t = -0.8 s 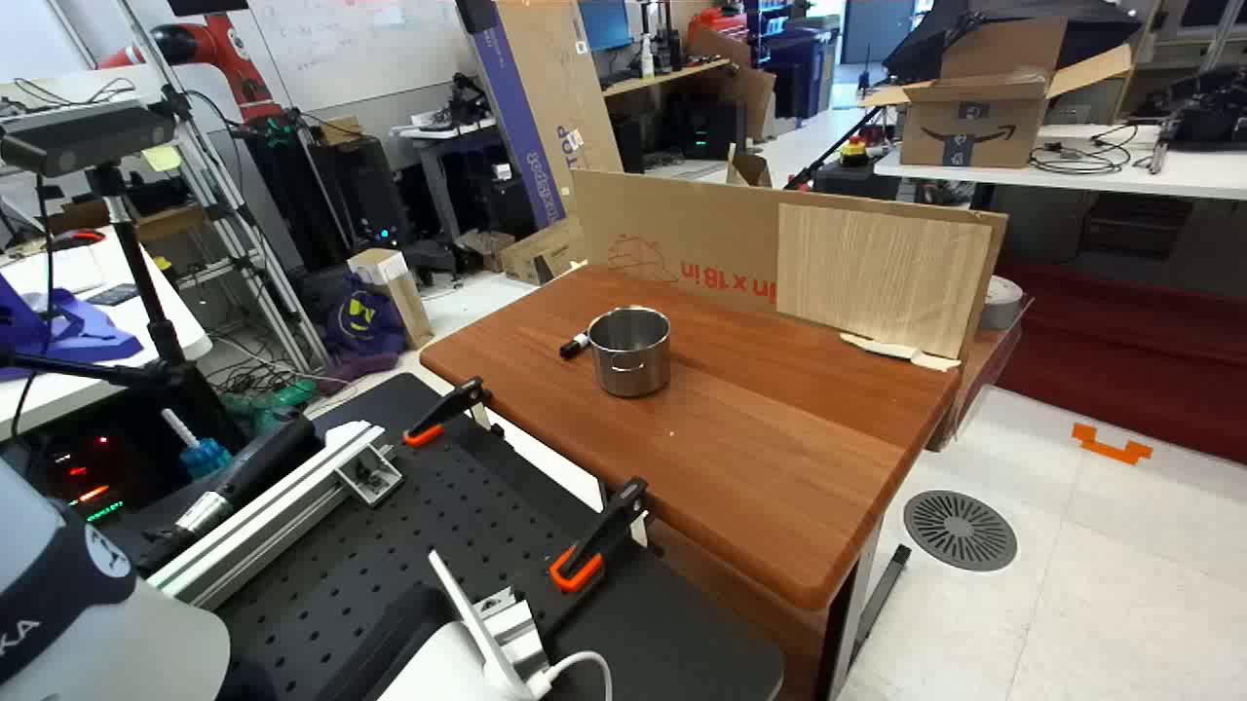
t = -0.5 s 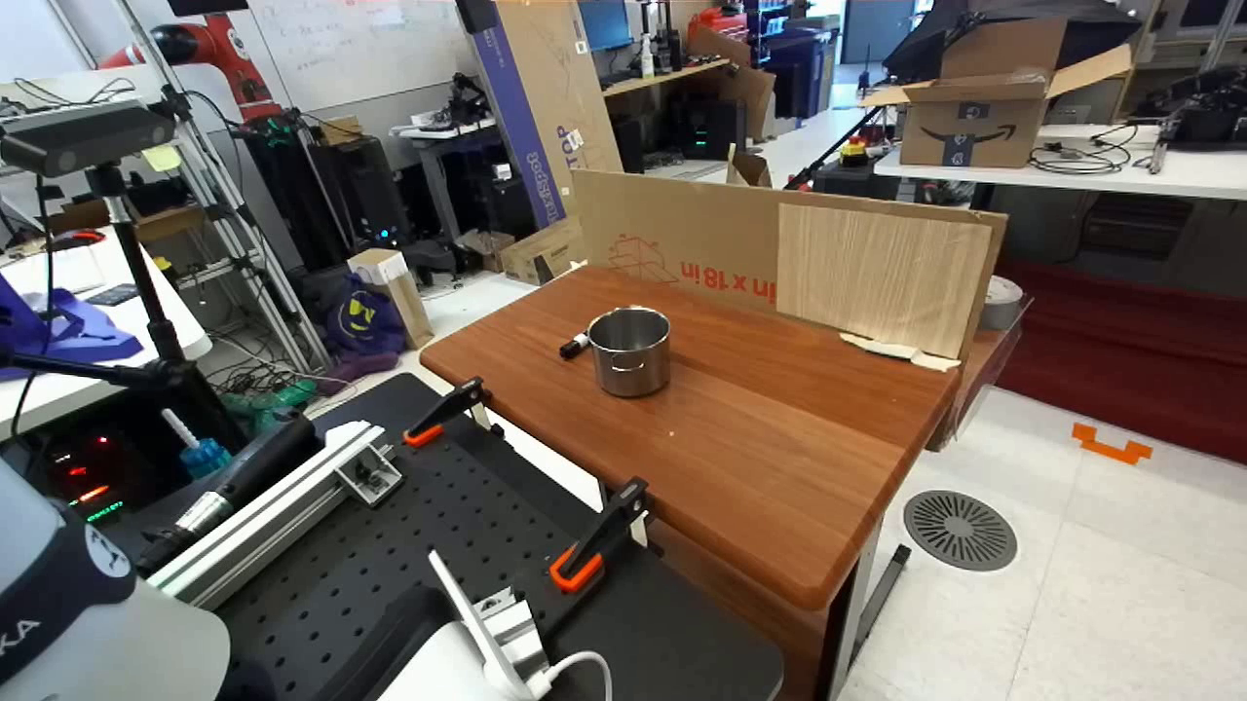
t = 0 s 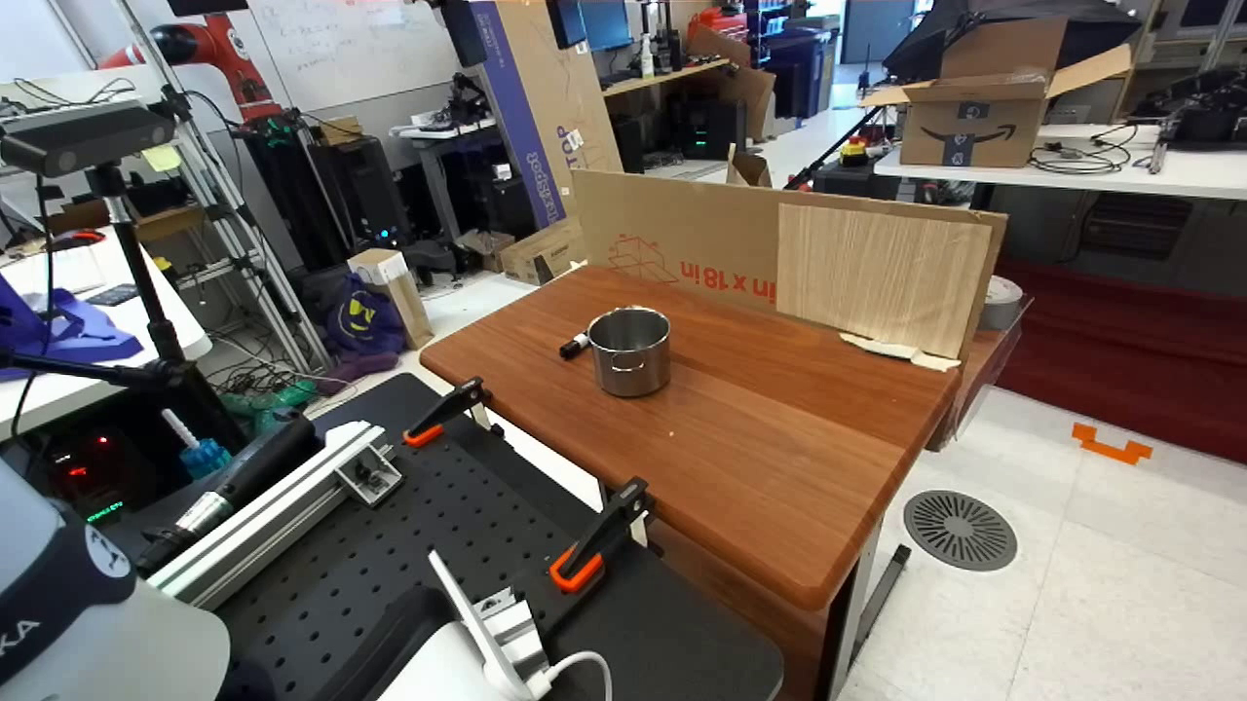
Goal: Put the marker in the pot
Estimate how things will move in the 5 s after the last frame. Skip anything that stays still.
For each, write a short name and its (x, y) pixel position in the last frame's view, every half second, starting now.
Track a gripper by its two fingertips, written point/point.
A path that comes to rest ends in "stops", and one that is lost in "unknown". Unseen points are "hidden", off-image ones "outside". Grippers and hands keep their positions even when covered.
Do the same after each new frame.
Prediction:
black and white marker: (590, 335) (590, 335) (590, 335) (590, 335) (590, 335) (590, 335) (590, 335) (589, 331) (586, 315) (596, 261) (620, 245)
gripper: (572, 44)/(482, 63) (586, 97)/(518, 93) (613, 162)/(558, 150) (629, 223)/(582, 206) (627, 275)/(586, 255) (630, 307)/(591, 290) (634, 323)/(601, 309) (627, 315)/(616, 311) (623, 299)/(614, 296) (631, 236)/(621, 235) (651, 208)/(641, 207)

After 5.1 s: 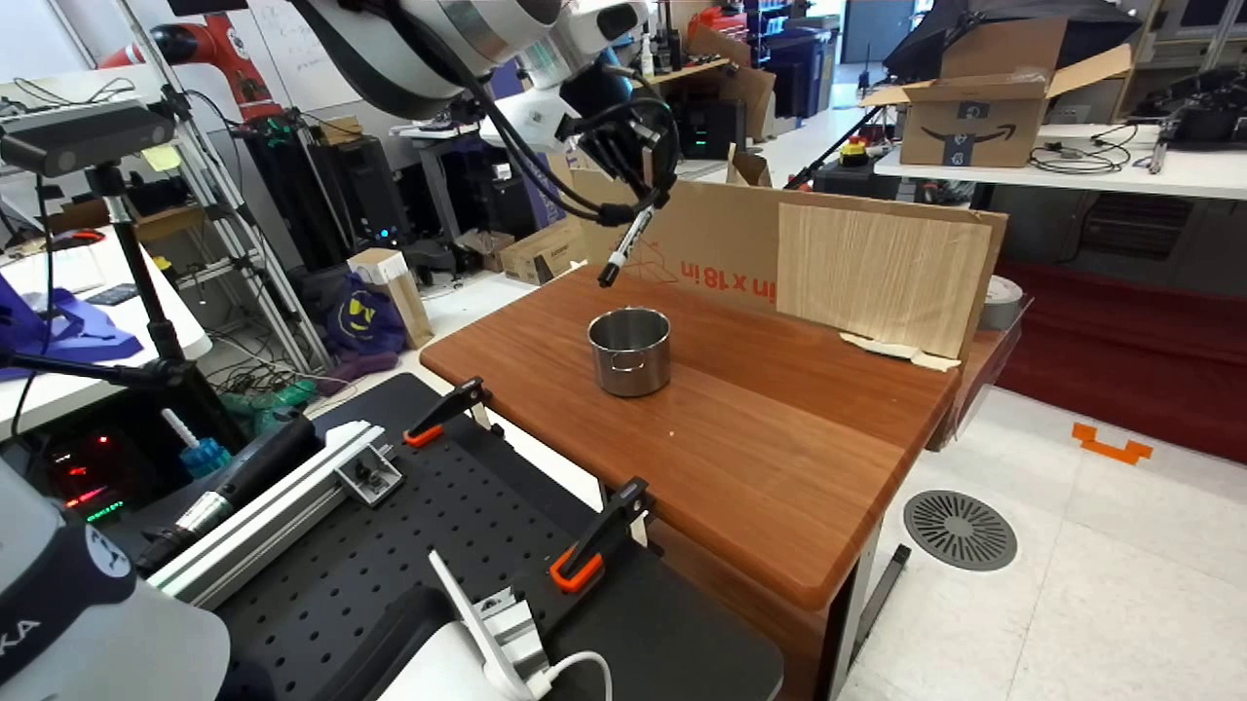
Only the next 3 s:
black and white marker: (627, 241) (630, 249) (631, 266) (631, 299) (631, 325) (632, 331) (633, 337)
gripper: (663, 202)/(652, 200) (687, 188)/(676, 187) (667, 216)/(657, 213) (670, 254)/(661, 251) (673, 281)/(663, 278) (683, 283)/(650, 273) (686, 271)/(644, 259)

